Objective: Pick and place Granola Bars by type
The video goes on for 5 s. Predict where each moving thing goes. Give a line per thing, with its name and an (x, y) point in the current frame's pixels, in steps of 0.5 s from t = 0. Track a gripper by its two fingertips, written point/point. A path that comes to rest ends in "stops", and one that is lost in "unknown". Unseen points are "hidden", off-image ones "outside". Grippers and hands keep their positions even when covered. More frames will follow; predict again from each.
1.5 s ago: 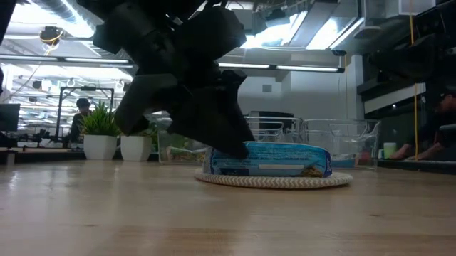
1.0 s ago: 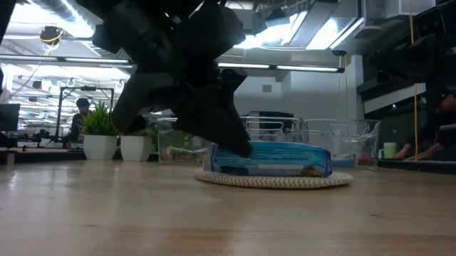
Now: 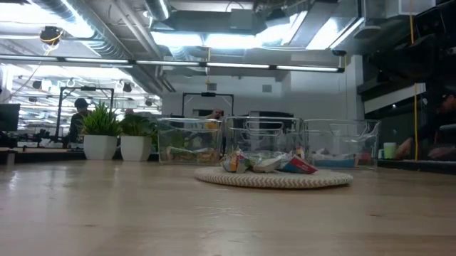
blue granola bar: hidden hidden hidden (237, 22) (255, 57) (261, 86) (259, 108) (256, 128) (255, 138) (255, 145) (256, 157)
robot's left gripper: outside outside outside (239, 20)/(239, 20) (249, 50)/(249, 50) (258, 81)/(258, 81) (257, 98)/(257, 98) (252, 121)/(252, 121) (252, 132)/(252, 132) stops

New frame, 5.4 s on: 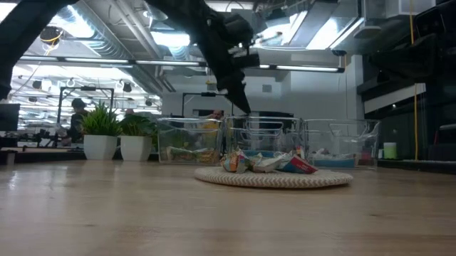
orange and teal granola bar: (237, 162) (237, 162) (237, 162) (237, 162) (237, 162) (237, 162) (237, 162) (237, 162) (239, 163) (242, 163) (249, 136)
robot's left gripper: (248, 111)/(248, 112) (218, 58)/(217, 57) (206, 38)/(203, 36) (184, 44)/(178, 42) (203, 83)/(194, 84) (219, 88)/(195, 94) (239, 126)/(214, 139) (248, 140)/(229, 154) (246, 156)/(227, 169) (249, 164)/(235, 175) (244, 168)/(239, 173)

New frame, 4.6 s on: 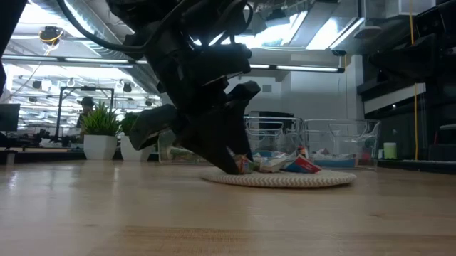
orange and teal granola bar: (243, 164) (250, 129) (257, 95) (244, 9) (227, 11) (214, 11) (206, 30) (201, 74) (200, 109) (195, 131) (189, 142)
robot's left gripper: (248, 165)/(235, 175) (243, 169)/(239, 172) (259, 104)/(258, 105) outside outside outside (212, 5)/(213, 5) (211, 56)/(211, 56) (213, 100)/(213, 100) (210, 116)/(210, 116) (200, 131)/(200, 131)

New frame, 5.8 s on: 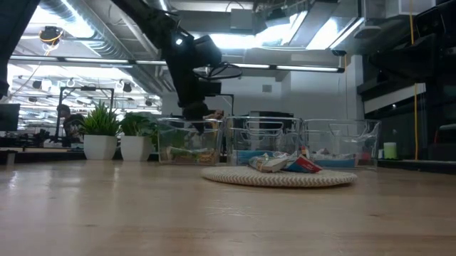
robot's left gripper: (201, 128)/(202, 131) (214, 86)/(215, 89) (223, 31)/(223, 31) outside (243, 27)/(231, 26) (266, 73)/(244, 79) (279, 124)/(256, 137) (281, 141)/(261, 154) (279, 142)/(262, 153) (279, 145)/(263, 156) (281, 164)/(265, 175)

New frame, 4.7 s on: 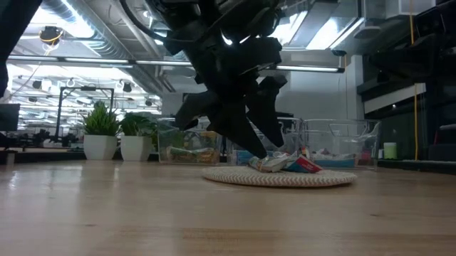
white, orange and teal granola bar: (269, 164) (274, 164) (273, 160) (264, 122) (252, 22) (245, 12) (244, 6) (252, 21) (257, 60) (252, 83) (232, 82)
robot's left gripper: (280, 145)/(264, 156) (282, 163)/(267, 175) (278, 166)/(268, 173) (273, 128)/(267, 133) outside outside outside outside (271, 60)/(271, 60) (260, 64)/(261, 64) (243, 68)/(244, 68)

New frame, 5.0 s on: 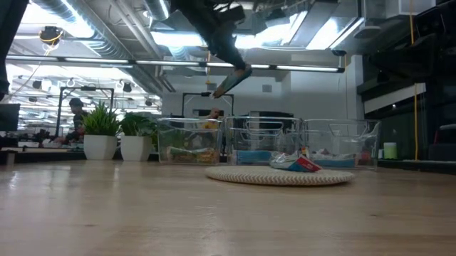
white, orange and teal granola bar: (232, 82) (207, 100) (193, 119) (188, 142) (188, 154) stops
robot's left gripper: (243, 68)/(244, 68) (220, 90)/(220, 90) (206, 114)/(206, 114) (208, 115)/(208, 116) (222, 86)/(221, 88) (241, 62)/(233, 65) (281, 71)/(268, 79) (298, 128)/(286, 145) (274, 114)/(261, 130) (202, 36)/(193, 36) (142, 30)/(142, 30)

